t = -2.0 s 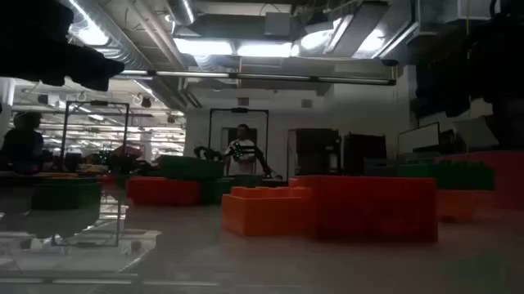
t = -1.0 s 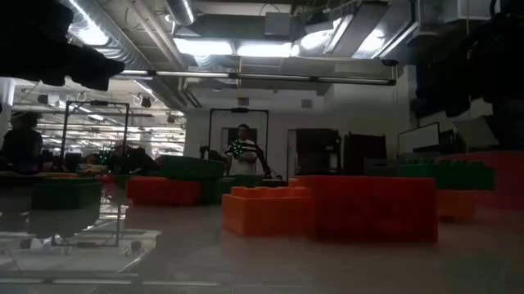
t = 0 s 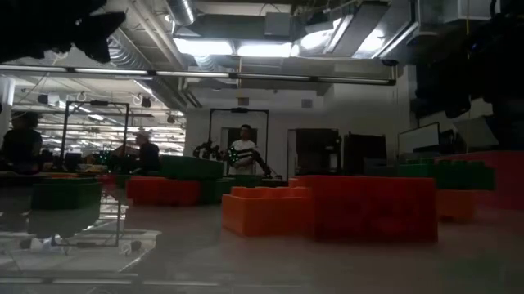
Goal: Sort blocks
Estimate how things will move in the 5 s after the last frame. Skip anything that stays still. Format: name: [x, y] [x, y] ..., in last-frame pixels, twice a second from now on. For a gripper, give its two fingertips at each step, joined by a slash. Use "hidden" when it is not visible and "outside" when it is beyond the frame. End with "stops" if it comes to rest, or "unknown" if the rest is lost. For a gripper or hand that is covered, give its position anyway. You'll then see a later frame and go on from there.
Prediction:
orange block: hidden hidden hidden hidden hidden hidden [229, 121] [263, 80] [304, 52] [313, 47] [315, 46]
robot's left gripper: [125, 15]/[109, 0] [165, 59]/[167, 48] [204, 127]/[215, 125] [202, 156]/[215, 155] [196, 168]/[208, 167] [197, 175]/[204, 175] [222, 139]/[226, 137] [273, 80]/[275, 75] [317, 53]/[320, 47] [320, 48]/[322, 43] [320, 49]/[322, 43]
robot's right gripper: [434, 73]/[416, 90] [425, 67]/[412, 84] [421, 58]/[410, 76] [421, 62]/[410, 79] [421, 62]/[410, 79] [421, 62]/[410, 79] [420, 56]/[409, 74] [402, 42]/[392, 60] [358, 28]/[348, 44] [326, 20]/[314, 38] [322, 29]/[317, 36]

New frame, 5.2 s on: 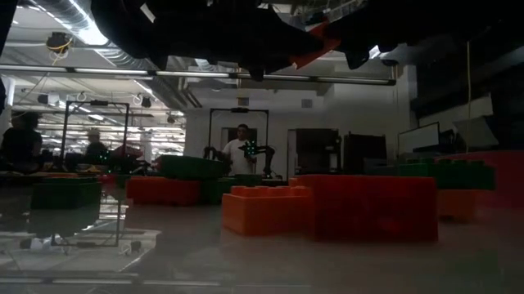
orange block: [315, 46] [321, 80] [341, 109] [371, 135] [395, 155] [395, 155] [395, 155] hidden hidden hidden hidden
red block: hidden hidden hidden hidden hidden hidden hidden hidden [225, 124] [252, 73] [263, 40]
robot's left gripper: [320, 49]/[322, 43] [309, 77]/[316, 65] [279, 128]/[287, 120] [263, 149]/[273, 141] [218, 163]/[230, 158] [191, 170]/[204, 170] [187, 189]/[199, 191] [193, 178]/[200, 178] [223, 121]/[228, 115] [242, 79]/[242, 63] [252, 52]/[249, 34]
robot's right gripper: [322, 28]/[318, 35] [317, 60]/[315, 64] [371, 103]/[373, 102] [393, 132]/[396, 130] [392, 145]/[397, 142] [391, 145]/[397, 142] [391, 145]/[396, 142] [353, 118]/[357, 125] [313, 79]/[308, 88] [294, 45]/[280, 43] [282, 27]/[271, 23]

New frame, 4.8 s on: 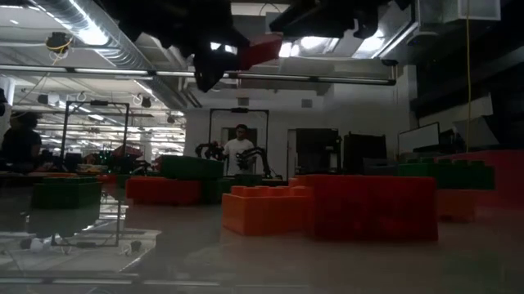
red block: [260, 51] [267, 23] [268, 18] [283, 32] [348, 83] [438, 115] [460, 114] hidden hidden hidden hidden
robot's left gripper: [248, 63]/[247, 46] [258, 35]/[253, 16] [257, 37]/[252, 18] [257, 46]/[253, 24] [236, 90]/[235, 72] [213, 112]/[213, 95] [207, 116]/[206, 100] [202, 114]/[199, 97] [196, 114]/[197, 97] [185, 133]/[196, 126] [213, 172]/[228, 167]
robot's right gripper: [282, 26]/[271, 22] [276, 20]/[264, 18] [273, 9]/[266, 8] [286, 27]/[281, 28] [365, 85]/[360, 87] [459, 106]/[453, 107] [472, 104]/[465, 105] [474, 104]/[462, 106] [462, 105]/[451, 107] [437, 104]/[429, 108] [425, 102]/[418, 107]

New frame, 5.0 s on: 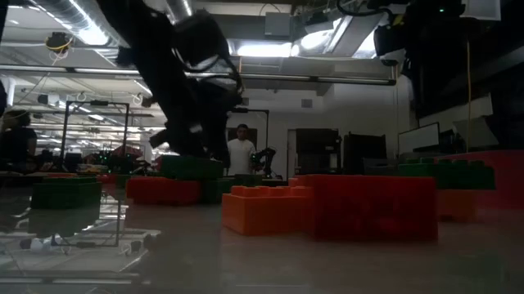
green block: hidden hidden hidden [274, 109] [278, 91] [285, 63] [287, 62] [305, 72] [373, 56] [407, 38] [390, 70]
robot's left gripper: [213, 172]/[228, 167] [217, 192]/[232, 188] [227, 188]/[231, 186] [260, 139]/[263, 134] [285, 78]/[286, 70] [287, 65]/[287, 57] [287, 66]/[287, 55] [284, 79]/[285, 57] [270, 104]/[272, 86] [276, 98]/[273, 80] [272, 109]/[267, 95]
robot's right gripper: [425, 102]/[418, 107] [418, 101]/[412, 106] [374, 87]/[370, 94] [337, 61]/[330, 67] [311, 49]/[298, 55] [300, 59]/[286, 62] [298, 59]/[289, 61] [319, 75]/[308, 79] [408, 45]/[397, 60] [446, 48]/[446, 48] [380, 67]/[373, 80]

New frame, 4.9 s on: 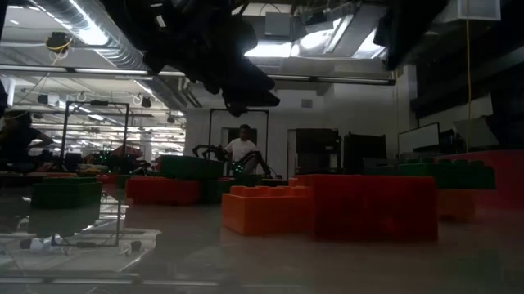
green block: [394, 47] [374, 162] hidden hidden hidden hidden hidden hidden hidden hidden hidden
robot's left gripper: [276, 103]/[271, 89] [258, 126]/[252, 113] [254, 130]/[248, 117] [231, 140]/[225, 126] [219, 104]/[215, 84] [162, 109]/[161, 91] [178, 117]/[181, 107] [179, 117]/[183, 107] [157, 130]/[151, 126] [147, 155]/[138, 157] [150, 169]/[142, 172]
robot's right gripper: [389, 56]/[383, 67] [375, 155]/[364, 156] [352, 176]/[346, 175] [336, 190]/[336, 187] [354, 202]/[352, 199] [398, 112]/[391, 117] outside outside outside outside outside

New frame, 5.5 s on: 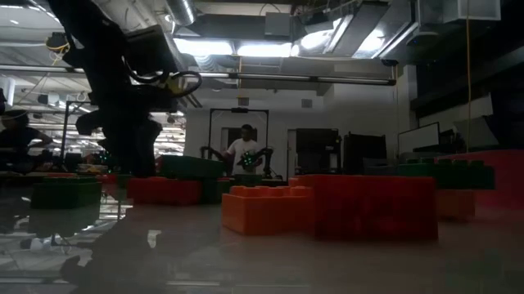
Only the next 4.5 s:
red block: hidden [128, 188] [120, 187] [166, 106] [212, 24] [211, 2] [208, 1] [251, 29] [318, 83] [367, 122]
robot's left gripper: [152, 178]/[144, 180] [144, 183]/[135, 184] [139, 191]/[133, 192] [186, 140]/[182, 131] [230, 23]/[219, 3] [218, 0]/outside outside [237, 47]/[219, 19] [206, 108]/[195, 86] [195, 117]/[183, 94]
robot's right gripper: outside outside outside outside outside outside outside [260, 12]/[257, 16] [331, 92]/[328, 89] [365, 116]/[366, 114]

